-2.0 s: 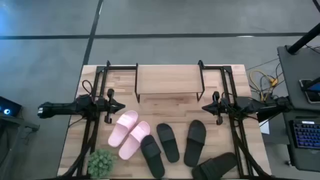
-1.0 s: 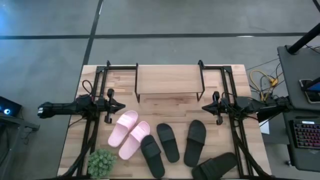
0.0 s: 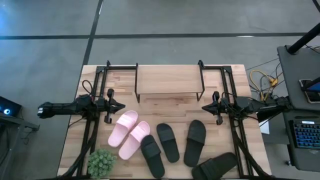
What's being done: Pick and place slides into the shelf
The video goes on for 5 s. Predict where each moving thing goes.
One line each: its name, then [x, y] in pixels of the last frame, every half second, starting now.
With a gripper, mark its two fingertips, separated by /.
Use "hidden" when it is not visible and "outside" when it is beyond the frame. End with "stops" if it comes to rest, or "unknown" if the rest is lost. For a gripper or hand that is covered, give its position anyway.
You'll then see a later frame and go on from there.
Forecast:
large black slide: [195, 143] [195, 143] [195, 143] [195, 143] [195, 143] [195, 143] [195, 143] [194, 143] [194, 139] [188, 128] [182, 116]
robot's left gripper: [126, 107]/[126, 107] [126, 107]/[126, 107] [126, 107]/[126, 107] [126, 107]/[126, 107] [126, 107]/[126, 107] [126, 107]/[126, 107] [126, 107]/[126, 107] [126, 107]/[126, 107] [125, 105]/[125, 105] [111, 97]/[111, 97] [123, 100]/[123, 100]
robot's right gripper: [201, 108]/[201, 108] [202, 107]/[202, 107] [203, 100]/[203, 100] [206, 93]/[206, 93] [189, 113]/[191, 112] [201, 135]/[206, 131] [197, 144]/[202, 138] [195, 140]/[199, 134] [195, 131]/[197, 127] [196, 128]/[196, 128] [185, 110]/[185, 110]

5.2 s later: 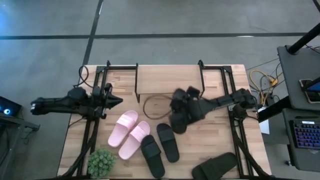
large black slide: [179, 111] [180, 98] [181, 86] [182, 78] stops
robot's left gripper: [125, 101]/[125, 101] [125, 98]/[125, 98] [128, 95]/[128, 96] [127, 93]/[128, 93] [128, 93]/[128, 93] [128, 93]/[128, 93] [128, 94]/[128, 94] [129, 98]/[129, 98] stops
robot's right gripper: [181, 98]/[181, 97] [181, 76]/[181, 75] [176, 70]/[176, 70] [178, 71]/[179, 70] [180, 74]/[181, 69] [192, 93]/[196, 88] [207, 135]/[212, 132] [209, 164]/[215, 163] [208, 162]/[213, 161] [207, 172]/[211, 171] [205, 169]/[205, 169]

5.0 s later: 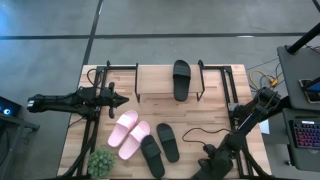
large black slide: [211, 172] [190, 155] [175, 118] [174, 107] [176, 120] [171, 132] [170, 130] [170, 130] [170, 130] [168, 128] [158, 118]
small black slide: [168, 143] [166, 140] [165, 138] [165, 138] [163, 141] [158, 147] stops
robot's left gripper: [131, 100]/[131, 100] [130, 99]/[130, 99] [130, 99]/[130, 99] [130, 98]/[130, 98] [133, 100]/[133, 100] [134, 102]/[134, 102] [134, 101]/[134, 102] [134, 101]/[134, 101] [137, 101]/[137, 101] stops
robot's right gripper: [205, 169]/[205, 169] [183, 150]/[183, 150] [174, 110]/[174, 110] [165, 96]/[165, 96] [173, 112]/[173, 112] [171, 125]/[174, 125] [178, 123]/[179, 117] [177, 125]/[175, 120] [172, 127]/[169, 123] [166, 124]/[165, 123] [157, 110]/[157, 109]

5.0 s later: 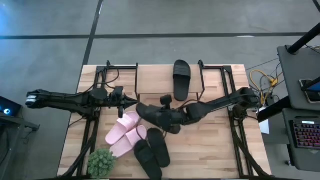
large black slide: [158, 118] [162, 101] [166, 84] [167, 77] [166, 77] [166, 77] [166, 77] [164, 77] stops
robot's left gripper: [137, 101]/[137, 101] [134, 97]/[134, 97] [130, 91]/[130, 91] [131, 92]/[131, 92] [130, 92]/[130, 92] [130, 91]/[130, 91] [130, 91]/[130, 91] [133, 92]/[133, 92] stops
robot's right gripper: [157, 110]/[157, 109] [161, 75]/[161, 75] [166, 72]/[166, 72] [171, 72]/[171, 71] [169, 75]/[172, 71] [178, 67]/[182, 64] [200, 68]/[201, 67] [199, 78]/[200, 77] [189, 72]/[189, 72] [200, 83]/[200, 83] [192, 99]/[192, 99]

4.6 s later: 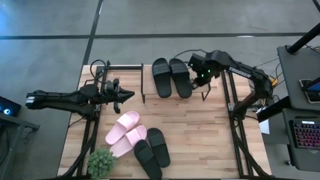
robot's left gripper: [134, 92]/[134, 92] [135, 93]/[135, 93] [135, 93]/[135, 93] [135, 93]/[135, 93] [138, 94]/[138, 95] [139, 96]/[139, 97] [142, 90]/[142, 90] [147, 75]/[147, 76] [151, 75]/[151, 75] [155, 72]/[155, 73] [156, 73]/[156, 73]
robot's right gripper: [198, 87]/[199, 87] [188, 99]/[189, 99] [181, 97]/[181, 96] [177, 96]/[177, 95] [159, 88]/[159, 88] [156, 89]/[156, 89] [178, 74]/[179, 74] [198, 76]/[199, 75] [201, 79]/[202, 79] stops

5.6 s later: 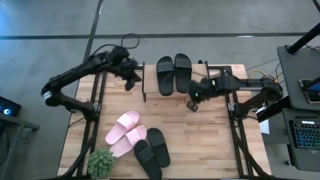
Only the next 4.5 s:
small black slide: [158, 147] [158, 147] [158, 147] [158, 147] [158, 147] [157, 143] [169, 134] [181, 134] [194, 134] [196, 122]
robot's left gripper: [141, 80]/[141, 80] [126, 99]/[126, 99] [126, 115]/[126, 115] [126, 117]/[126, 117] [126, 117]/[126, 118] [127, 118]/[127, 118] stops
robot's right gripper: [191, 97]/[191, 97] [179, 121]/[179, 120] [168, 144]/[169, 137] [163, 146]/[164, 138] [161, 144]/[162, 136] [159, 137]/[159, 134] [173, 125]/[173, 125] [186, 134]/[186, 134] [200, 129]/[201, 129] [203, 112]/[203, 112]

